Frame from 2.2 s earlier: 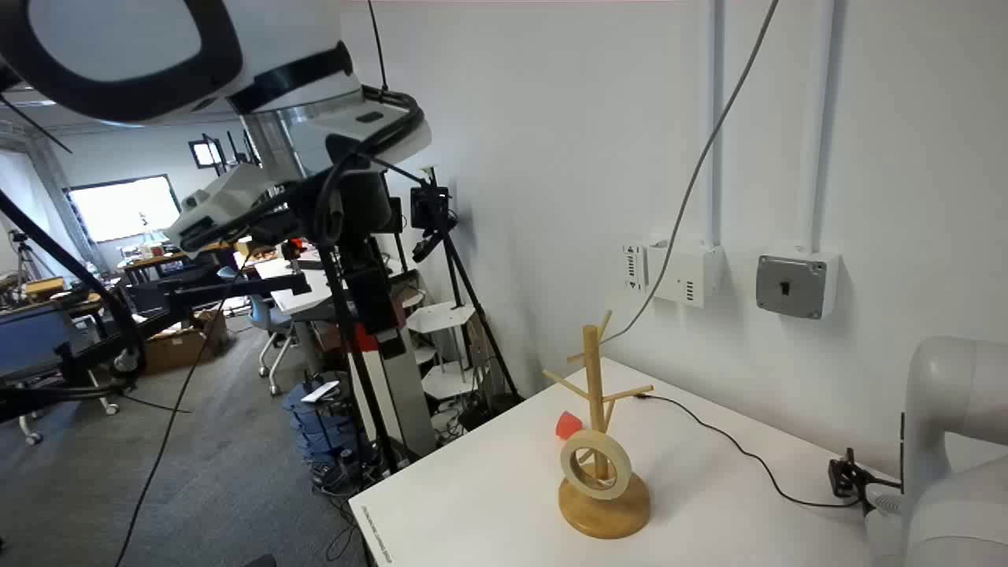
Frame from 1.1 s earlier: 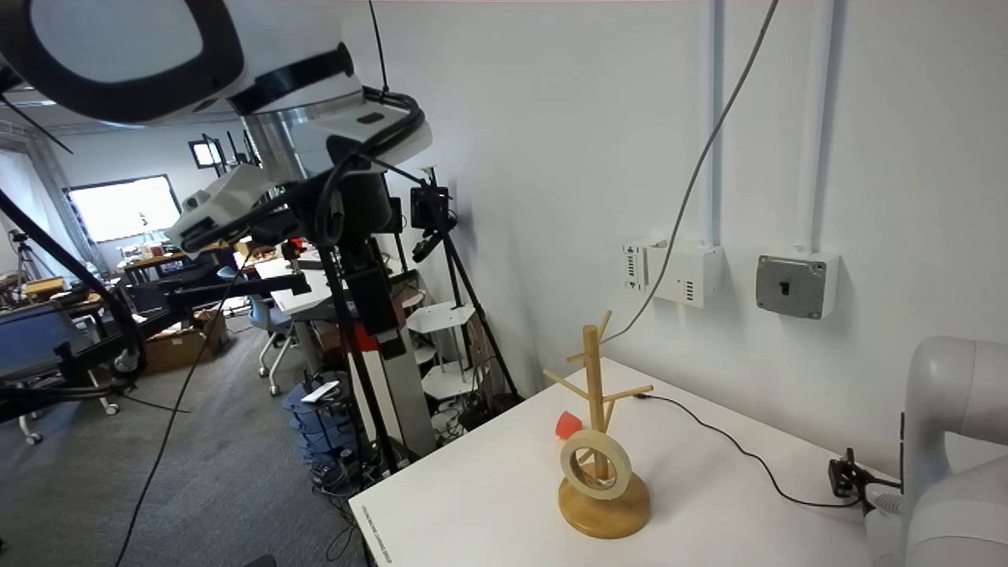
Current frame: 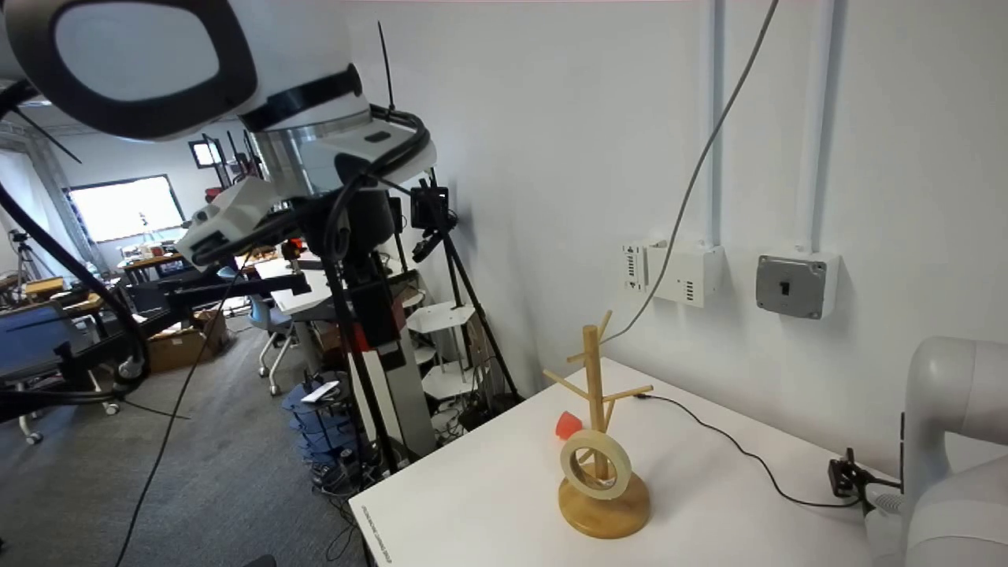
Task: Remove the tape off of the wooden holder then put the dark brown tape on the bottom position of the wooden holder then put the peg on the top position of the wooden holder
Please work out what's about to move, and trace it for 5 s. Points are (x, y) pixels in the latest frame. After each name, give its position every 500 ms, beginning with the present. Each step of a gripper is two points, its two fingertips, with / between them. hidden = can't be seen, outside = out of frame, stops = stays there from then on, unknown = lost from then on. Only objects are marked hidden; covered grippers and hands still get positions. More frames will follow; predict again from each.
gripper: (395, 368)/(383, 323) (428, 427)/(414, 378) (448, 462)/(430, 414) (448, 463)/(430, 416) (448, 466)/(430, 419) (460, 457)/(443, 417) (476, 459)/(461, 421) (489, 472)/(476, 435) (491, 472)/(479, 435) (500, 473)/(497, 433) (516, 467)/(514, 429)

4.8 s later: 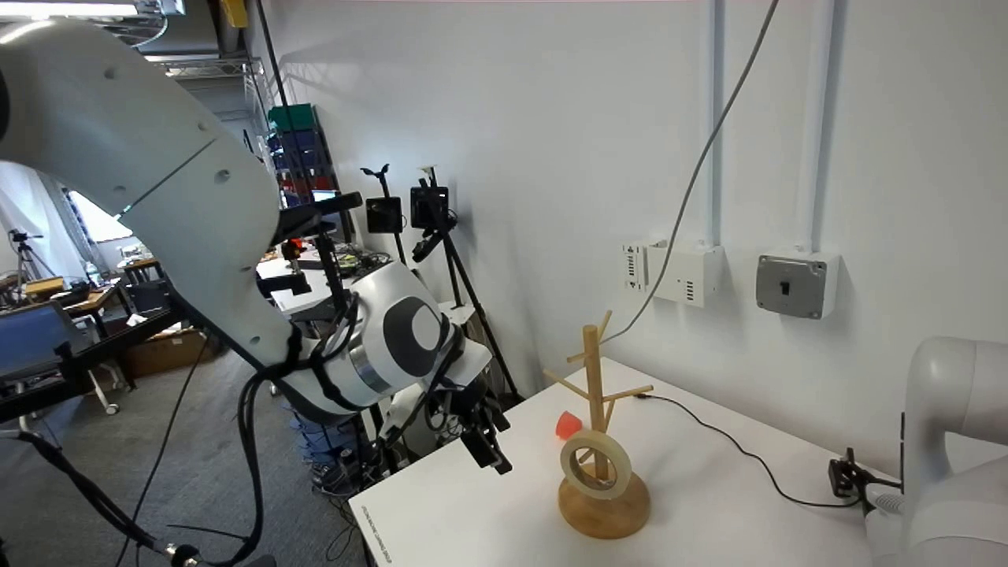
gripper: (508, 469)/(506, 430) (534, 460)/(531, 424) (549, 468)/(545, 432) (554, 472)/(549, 436) (562, 466)/(556, 429) (570, 471)/(565, 444) (570, 468)/(568, 455) (568, 464)/(562, 433) (572, 452)/(565, 417) (584, 465)/(578, 430) (590, 466)/(586, 443)

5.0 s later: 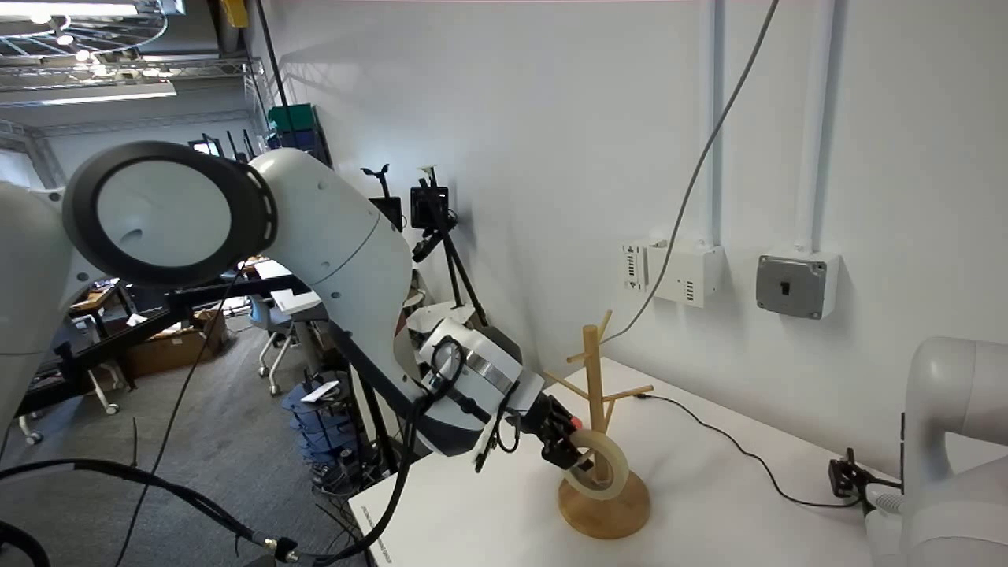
beige masking tape roll: (595, 465) (597, 465) (591, 466) (577, 471) (567, 471) (558, 460) (545, 455) (539, 474) (521, 525) (502, 561) (509, 565)
gripper: (590, 466)/(586, 443) (591, 457)/(591, 454) (594, 458)/(593, 455) (582, 463)/(582, 460) (569, 463)/(569, 459) (562, 451)/(562, 447) (556, 447)/(555, 443) (549, 463)/(549, 459) (527, 517)/(527, 513) outside outside

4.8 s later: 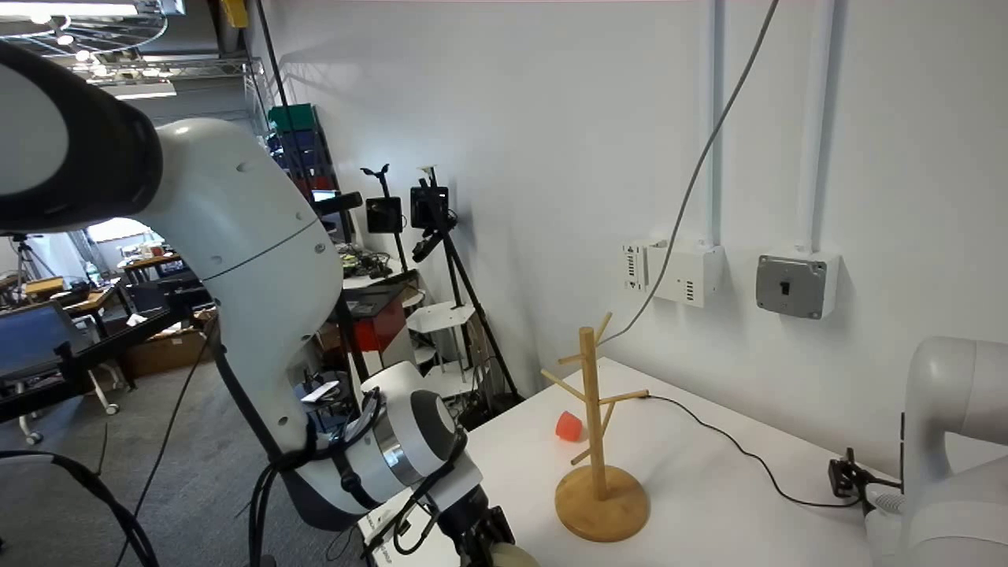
beige masking tape roll: (502, 565) (519, 565) (524, 565) (532, 565) stops
gripper: outside outside/(530, 560) outside/(533, 534) outside/(532, 525) (530, 546)/(539, 502) (553, 554)/(565, 505) outside/(606, 529) outside/(612, 531) outside/(625, 543) outside outside

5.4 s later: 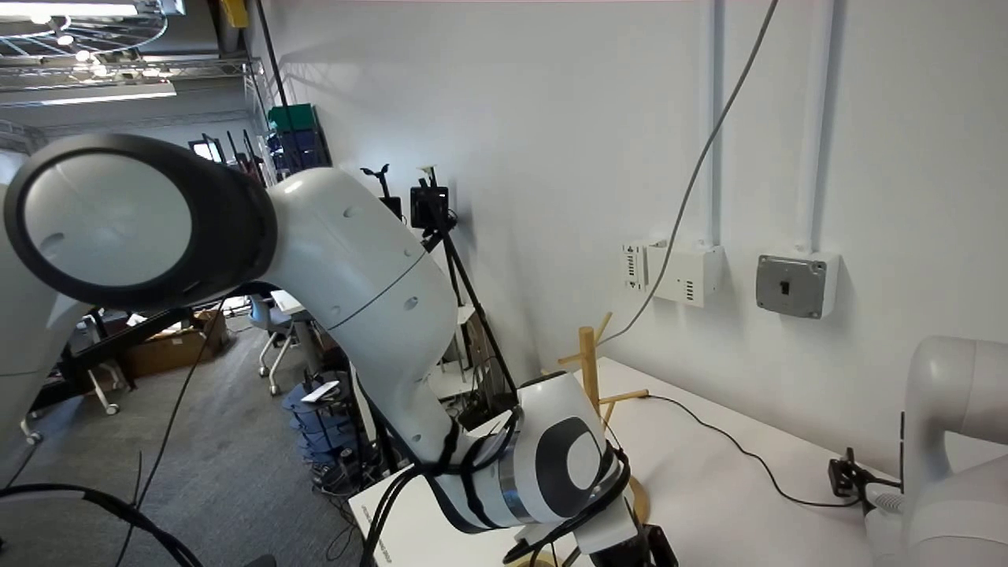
dark grey tape roll: hidden hidden hidden hidden (708, 565) (694, 561) (665, 543) (637, 526) (607, 508) (571, 496) (571, 495)
gripper: outside outside outside outside outside outside outside outside/(633, 559) (624, 558)/(625, 543) (575, 533)/(576, 520) (577, 534)/(578, 521)

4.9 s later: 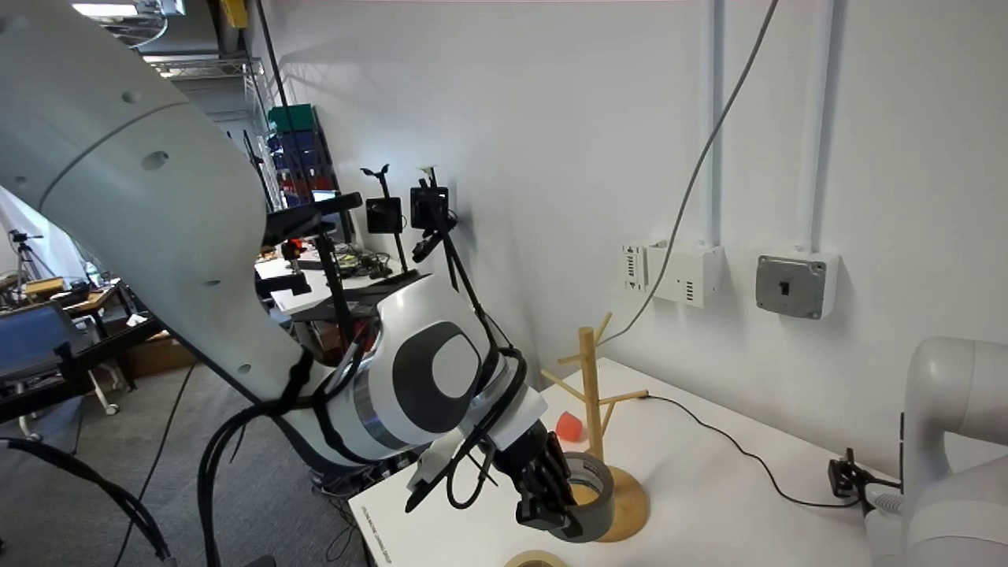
dark grey tape roll: (572, 498) (570, 486) (567, 469) (569, 470) (578, 470) (588, 469) stops
gripper: (577, 534)/(578, 521) (576, 524)/(577, 512) (570, 496)/(570, 485) (573, 504)/(573, 493) (576, 499)/(576, 488) (569, 527)/(570, 490) (562, 546)/(564, 493) outside/(551, 513) outside/(577, 521) outside/(606, 541) outside/(610, 546)

